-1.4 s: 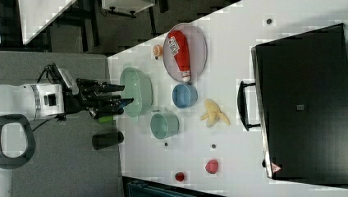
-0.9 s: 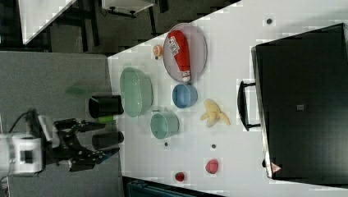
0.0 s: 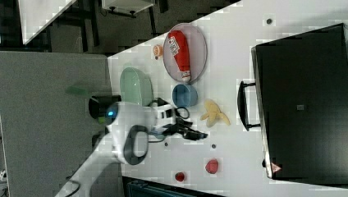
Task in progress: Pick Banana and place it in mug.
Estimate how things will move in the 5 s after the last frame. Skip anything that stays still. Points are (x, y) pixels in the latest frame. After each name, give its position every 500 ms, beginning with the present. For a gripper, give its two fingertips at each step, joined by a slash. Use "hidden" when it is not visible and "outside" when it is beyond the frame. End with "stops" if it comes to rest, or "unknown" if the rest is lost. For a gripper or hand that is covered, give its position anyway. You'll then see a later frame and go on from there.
yellow plush banana: (214, 113) (214, 113) (215, 114) (202, 116) (184, 119) (170, 122) (160, 124) (151, 126) (147, 128) (155, 127) (164, 126)
black robot gripper: (196, 130)/(208, 135) (210, 118)/(217, 120) (218, 113)/(221, 114) (206, 114)/(208, 115) (188, 117)/(191, 118) (174, 119)/(176, 121) (164, 123)/(166, 124) (154, 127)/(157, 128) (146, 126)/(150, 129) (142, 117)/(150, 125) (137, 108)/(151, 120)

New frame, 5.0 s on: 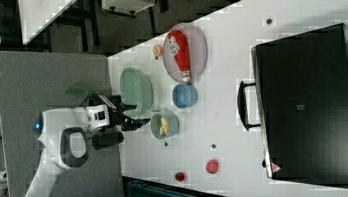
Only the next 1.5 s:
black robot gripper: (136, 107)/(151, 120) (130, 108)/(143, 125) (124, 108)/(136, 131) (119, 108)/(129, 135)

